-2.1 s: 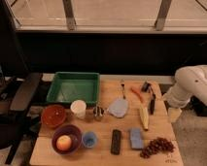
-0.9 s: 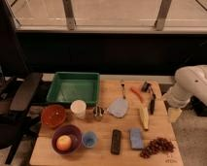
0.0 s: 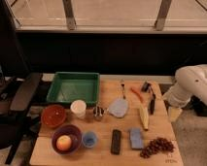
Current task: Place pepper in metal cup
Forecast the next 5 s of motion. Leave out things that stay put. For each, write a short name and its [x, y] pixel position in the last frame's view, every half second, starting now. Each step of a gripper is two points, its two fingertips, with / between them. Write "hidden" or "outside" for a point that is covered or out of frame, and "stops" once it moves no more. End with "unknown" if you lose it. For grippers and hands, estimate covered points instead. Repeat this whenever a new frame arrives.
robot's right gripper: [169, 121]/[161, 101] [162, 110]/[157, 91] [153, 105]/[151, 87] [152, 105]/[150, 88] [141, 104]/[140, 87] [138, 101]/[138, 86] [138, 99]/[138, 85] [138, 99]/[139, 85] [136, 99]/[138, 85] [134, 102]/[136, 88] [134, 103]/[136, 90]

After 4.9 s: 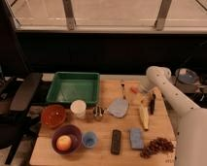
red chili pepper: [138, 94] [139, 95] [139, 97] [135, 98] [129, 98] [124, 98] [121, 99] [109, 101] [98, 102] [92, 105] [91, 106]
robot's right gripper: [133, 103]/[135, 89] [134, 102]/[135, 91] [134, 97]/[134, 95] [134, 93]/[134, 92] [127, 93]/[127, 92] [120, 98]/[120, 97] [118, 99]/[118, 98] [106, 101]/[105, 100] [96, 102]/[95, 100] [88, 105]/[88, 103] [86, 106]/[85, 104]

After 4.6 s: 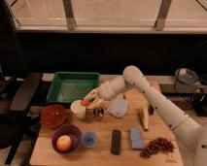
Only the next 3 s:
red chili pepper: [91, 105] [91, 106] [91, 106] [94, 107] [97, 108] [98, 108] [99, 108]
robot's right gripper: [88, 105]/[87, 104] [85, 106]/[85, 104] [86, 106]/[85, 105] [91, 111]/[89, 99] [95, 114]/[92, 98] [96, 115]/[94, 99] [101, 111]/[99, 94]

